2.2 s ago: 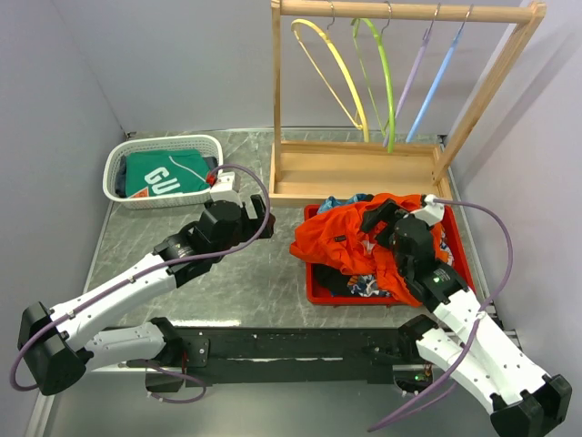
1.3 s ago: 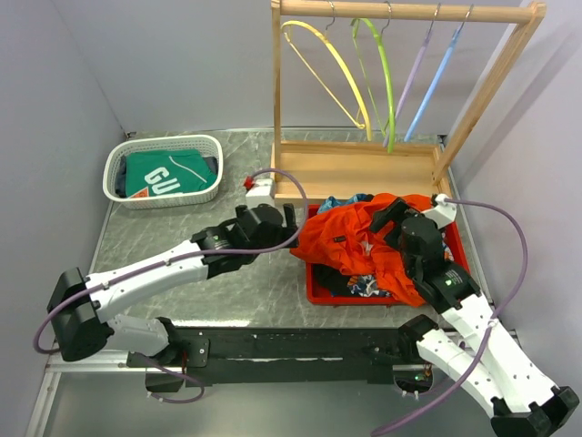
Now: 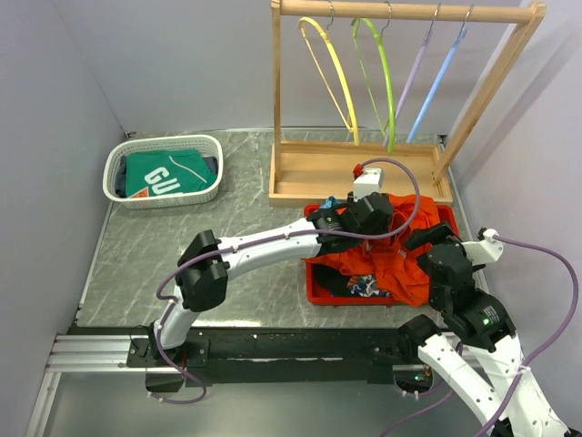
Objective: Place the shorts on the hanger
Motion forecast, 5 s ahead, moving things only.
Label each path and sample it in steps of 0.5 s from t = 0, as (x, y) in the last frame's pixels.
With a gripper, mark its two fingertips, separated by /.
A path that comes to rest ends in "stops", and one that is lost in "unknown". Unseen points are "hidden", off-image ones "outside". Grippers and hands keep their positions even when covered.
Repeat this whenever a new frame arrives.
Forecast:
orange shorts: (369, 246) (369, 245) (368, 240) (360, 233) (361, 232) (359, 232) (283, 197) (233, 207) (229, 256) (235, 261) (233, 261)
yellow hanger: (332, 74) (328, 76) (327, 75) (321, 77) (320, 76) (323, 78) (322, 78) (321, 78) (318, 76) stops
robot's left gripper: (370, 220)/(385, 221) (371, 222)/(372, 222) (321, 196)/(321, 196) (296, 185)/(296, 185) (296, 189)/(296, 189) (282, 188)/(282, 188) (187, 144)/(187, 144) (116, 126)/(116, 126) (208, 232)/(208, 232) (219, 227)/(232, 224) (247, 127)/(268, 125)
robot's right gripper: (416, 230)/(439, 253) (408, 229)/(432, 251) (397, 227)/(420, 245) (360, 236)/(380, 243) (333, 265)/(361, 269) (363, 274)/(363, 274) (352, 172)/(352, 172) (306, 128)/(306, 128) (319, 230)/(322, 230) (315, 206)/(337, 207) (315, 235)/(336, 235)

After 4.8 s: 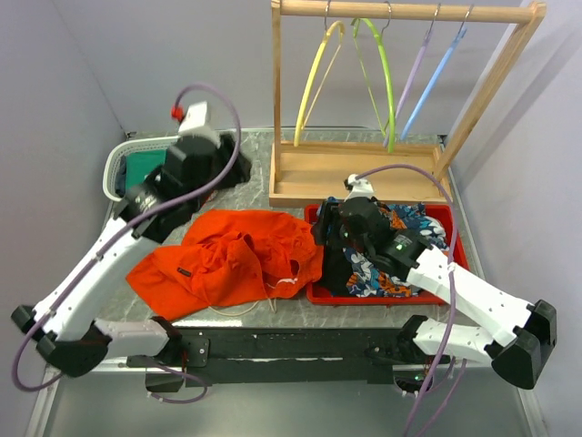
yellow hanger: (316, 76) (318, 76) (323, 77) (317, 77) (308, 78) (302, 78) (295, 78) (293, 101) (265, 198) (258, 219) (257, 224)
robot's left gripper: (231, 166)/(250, 162) (287, 90)/(311, 91) (316, 103)/(321, 104) (312, 98)/(315, 99) (305, 91)/(308, 91) (303, 91)/(305, 91) (294, 88)/(296, 88) (286, 119)/(289, 120) (250, 207)/(252, 208) (241, 231)/(243, 232) (242, 234)/(244, 235)
robot's right gripper: (313, 229)/(335, 230) (319, 241)/(340, 241) (324, 244)/(345, 242) (323, 245)/(344, 243) (324, 244)/(345, 243) (325, 243)/(347, 241) (328, 242)/(350, 241) (333, 241)/(356, 239) (309, 189)/(327, 188) (278, 162)/(289, 171) (273, 155)/(281, 166)

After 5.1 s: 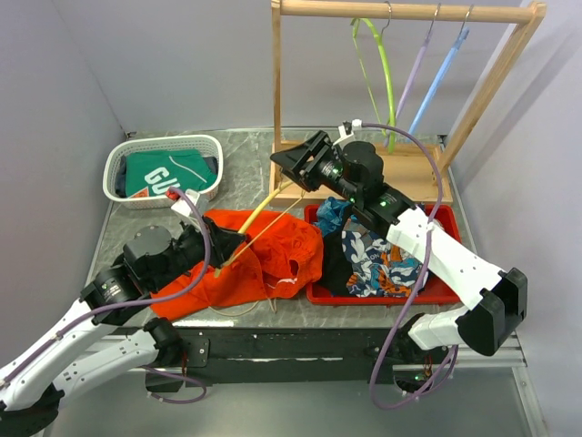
orange shorts: (233, 261) (233, 261) (233, 261) (233, 261) (233, 261) (232, 261) (231, 260) (229, 259) (231, 259) (233, 254) (240, 243)
yellow hanger: (257, 224) (257, 220) (242, 220) (230, 205) (209, 223) (208, 263) (211, 280) (216, 293) (229, 289) (240, 269) (238, 241)
robot's left gripper: (242, 234)/(244, 235) (244, 234)/(247, 235) (235, 222)/(252, 227) (238, 225)/(240, 226) (224, 237)/(226, 238) (218, 277)/(219, 278) (213, 304)/(213, 305) (208, 317)/(209, 318) (232, 306)/(233, 307) (249, 274)/(251, 274) (247, 246)/(248, 247)
robot's right gripper: (273, 155)/(281, 167) (277, 159)/(277, 159) (273, 168)/(273, 168) (267, 171)/(271, 174) (288, 213)/(308, 213) (287, 276)/(306, 266) (307, 262)/(309, 261) (313, 253)/(313, 253) (308, 248)/(308, 248) (284, 232)/(284, 232) (277, 230)/(300, 223)

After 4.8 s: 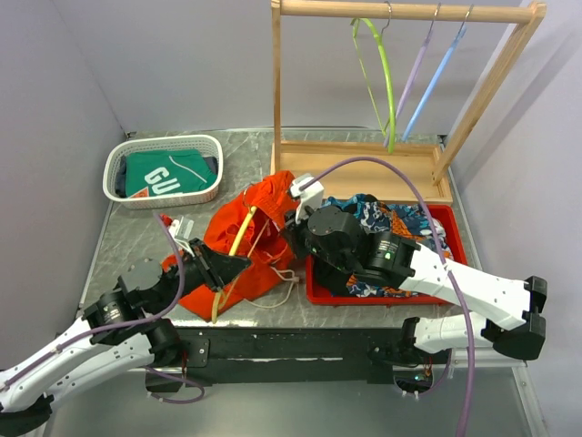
orange shorts: (239, 250) (242, 232) (243, 217) (241, 208) (237, 199) (236, 195) (236, 194) (234, 193) (234, 199) (239, 211) (245, 235)
yellow hanger: (239, 250) (235, 228) (232, 209) (229, 201) (221, 193) (220, 189) (222, 188) (220, 183) (223, 183) (230, 186) (239, 198)
robot's left gripper: (249, 257)/(250, 258) (247, 236)/(248, 236) (245, 223)/(246, 223) (243, 220)/(244, 220) (237, 211)/(238, 211) (238, 203)/(239, 203) (240, 203)/(241, 203) (236, 200)/(237, 200) (242, 192)/(243, 192) (246, 196)/(248, 196) (249, 216)/(251, 216)
robot's right gripper: (281, 231)/(285, 229) (270, 234)/(296, 232) (257, 231)/(281, 239) (238, 218)/(261, 233) (267, 233)/(267, 233) (253, 230)/(269, 236) (229, 218)/(251, 227) (254, 232)/(254, 232) (258, 256)/(258, 256) (259, 252)/(259, 252) (263, 241)/(268, 240)

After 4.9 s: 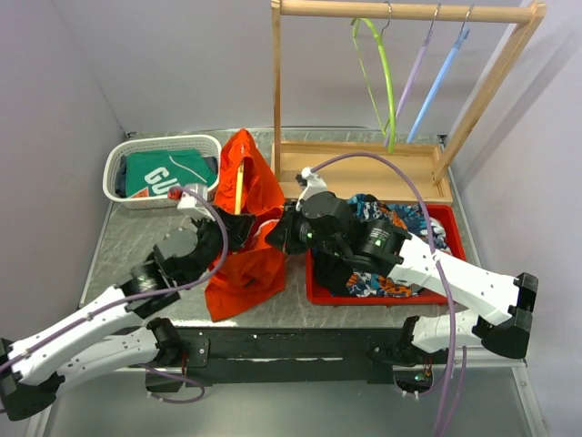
orange shorts: (246, 231) (238, 255) (240, 252) (242, 250) (250, 234) (263, 209) (279, 173) (287, 155) (295, 138) (290, 143) (282, 156)
yellow hanger: (239, 195) (236, 214) (239, 213) (243, 212) (251, 186) (263, 147) (281, 98) (289, 81) (297, 66) (289, 67) (276, 76)
robot's left gripper: (251, 215)/(253, 215) (244, 230)/(246, 230) (246, 239)/(247, 240) (248, 237)/(249, 238) (254, 231)/(256, 231) (278, 174)/(280, 174) (290, 120)/(292, 120) (298, 98)/(300, 97) (306, 83)/(307, 83) (295, 80)/(297, 79) (270, 82)/(293, 75)
robot's right gripper: (267, 237)/(268, 237) (269, 234)/(285, 228) (263, 207)/(269, 206) (288, 160)/(288, 160) (293, 165)/(313, 165) (340, 171)/(358, 174) (349, 182)/(367, 185) (355, 187)/(373, 190) (355, 192)/(373, 194) (357, 195)/(375, 197) (350, 199)/(369, 201)

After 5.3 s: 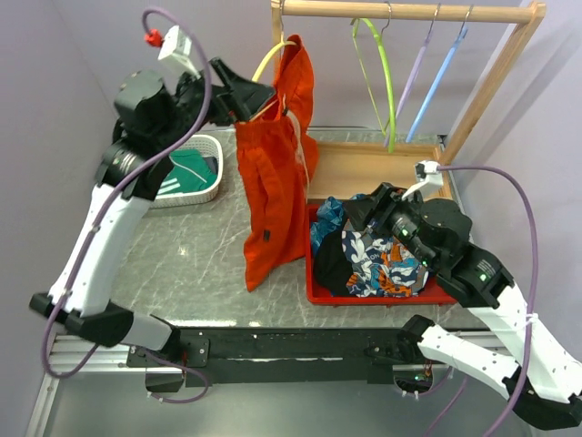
orange shorts: (276, 164) (286, 144) (286, 144) (286, 144) (286, 144) (286, 144) (286, 144) (286, 142) (288, 143) (290, 142) (293, 139)
yellow hanger: (269, 82) (276, 83) (276, 83) (276, 83) (276, 83) (274, 83) (275, 84) (276, 83) (281, 84) stops
robot's left gripper: (247, 93)/(272, 89) (231, 107)/(260, 102) (235, 87)/(259, 86) (255, 90)/(273, 91) (259, 91)/(272, 91) (262, 91)/(273, 92) (266, 89)/(270, 90) (270, 90)/(273, 90) (273, 90)/(276, 90) (280, 91)/(283, 91) (278, 95)/(280, 95)
robot's right gripper: (342, 202)/(364, 204) (333, 202)/(356, 204) (306, 152)/(329, 154) (279, 125)/(301, 131) (277, 116)/(298, 124) (275, 122)/(291, 129) (276, 125)/(276, 125) (272, 118)/(272, 118) (273, 136)/(273, 136) (273, 127)/(273, 127) (288, 98)/(288, 98)

